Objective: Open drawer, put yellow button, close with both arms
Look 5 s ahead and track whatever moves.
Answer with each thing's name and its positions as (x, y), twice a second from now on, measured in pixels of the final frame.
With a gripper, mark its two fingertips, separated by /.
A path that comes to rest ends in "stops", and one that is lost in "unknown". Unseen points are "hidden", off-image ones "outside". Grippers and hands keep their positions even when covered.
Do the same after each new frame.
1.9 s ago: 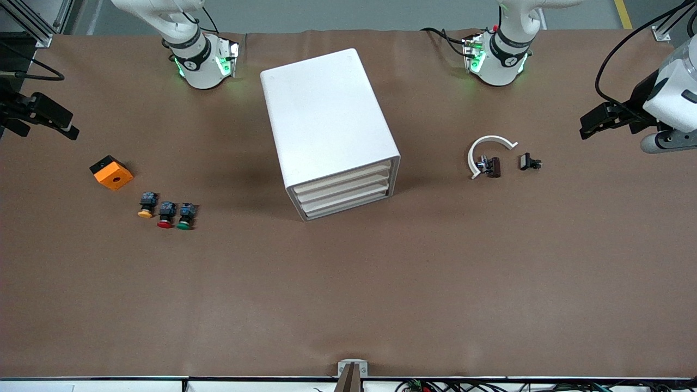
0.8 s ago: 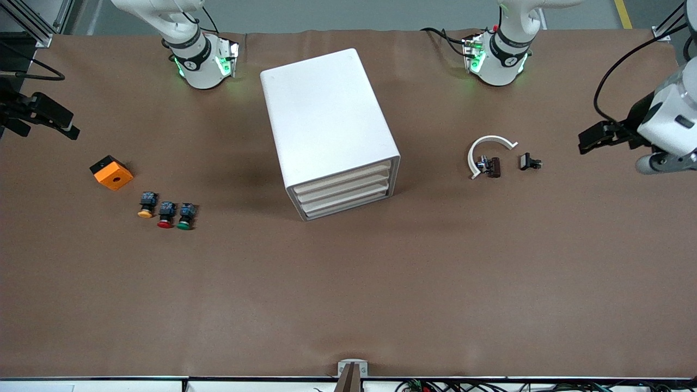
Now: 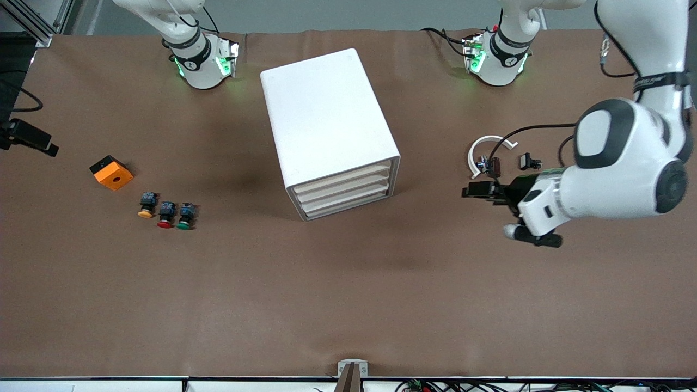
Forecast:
yellow push button: (147, 205) (147, 205) (147, 205) (147, 205) (147, 205) (147, 205) (148, 206) (148, 207) (120, 202) (176, 197) (227, 206)
white drawer: (329, 131) (329, 131) (329, 131) (329, 131) (329, 131) (329, 131) (329, 131) (329, 131) (329, 131) (332, 140) (342, 173)
robot's left gripper: (462, 194)/(490, 202) (405, 201)/(423, 218) (371, 181)/(380, 194) (386, 193)/(392, 203) (382, 180)/(386, 189) (380, 175)/(383, 183) (377, 170)/(380, 178) (370, 164)/(372, 171) (368, 164)/(369, 167) (369, 174)/(370, 177) (385, 208)/(386, 211)
robot's right gripper: (10, 146)/(54, 152) (30, 193)/(68, 196) (83, 205)/(115, 208) (113, 214)/(141, 216) (124, 209)/(151, 211) (130, 202)/(156, 204) (142, 202)/(154, 203) (142, 204)/(154, 204) (105, 197)/(122, 196) (165, 196)/(182, 191) (213, 209)/(231, 201)

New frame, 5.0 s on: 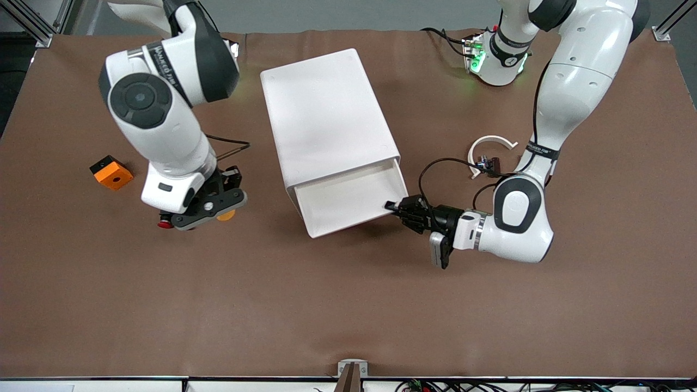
yellow push button: (223, 206) (270, 212) (317, 218) hidden hidden hidden (344, 210) stops
white drawer: (342, 172) (345, 183) (349, 193) stops
robot's left gripper: (385, 206)/(386, 209) (386, 226)/(387, 229) (387, 240)/(391, 247) (394, 243)/(406, 261) (407, 246)/(422, 265) (431, 254)/(449, 273) (443, 256)/(472, 260) (451, 251)/(487, 250) (446, 251)/(482, 247) (401, 265)/(432, 254) (382, 265)/(413, 254)
robot's right gripper: (209, 207)/(227, 200) (269, 229)/(286, 219) (313, 236)/(327, 225) (326, 231)/(337, 218) (320, 227)/(330, 213) (335, 217)/(343, 204) (332, 221)/(344, 201) (324, 222)/(344, 193) (319, 209)/(348, 183) (286, 188)/(325, 171) (203, 156)/(248, 145)

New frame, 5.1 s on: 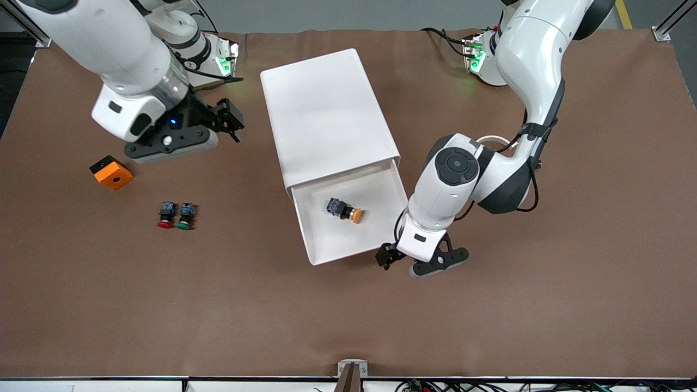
yellow push button: (344, 210) (344, 210) (344, 210) (339, 201) (337, 194) (334, 184) hidden hidden hidden hidden hidden
white drawer: (350, 197) (350, 197) (350, 197) (345, 188) (342, 181) (339, 171) (334, 152) (330, 138) (329, 132) stops
robot's left gripper: (385, 267)/(416, 256) (377, 265)/(410, 260) (369, 261)/(402, 258) (359, 252)/(392, 249) (357, 244)/(390, 241) (351, 234)/(384, 230) (332, 214)/(363, 210) (327, 204)/(357, 200) (327, 197)/(357, 193) (328, 197)/(359, 194) (352, 217)/(383, 212)
robot's right gripper: (192, 148)/(236, 138) (140, 132)/(182, 125) (68, 139)/(110, 134) (39, 135)/(85, 131) (33, 131)/(79, 128) stops

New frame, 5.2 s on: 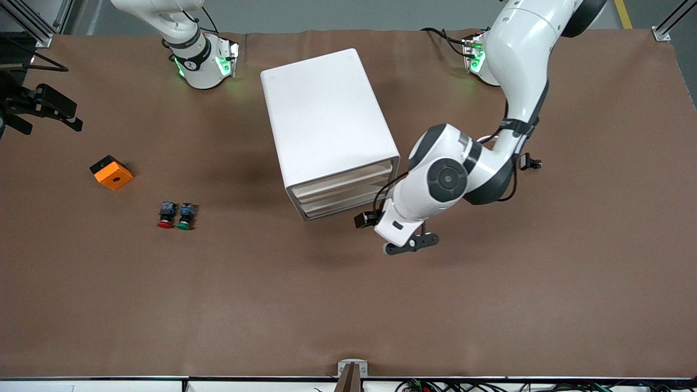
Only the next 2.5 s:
robot's left gripper: (361, 224)/(392, 217) (432, 241)/(466, 233) (537, 207)/(579, 196) (594, 154)/(644, 143) (603, 128)/(650, 120) (592, 121)/(639, 114)

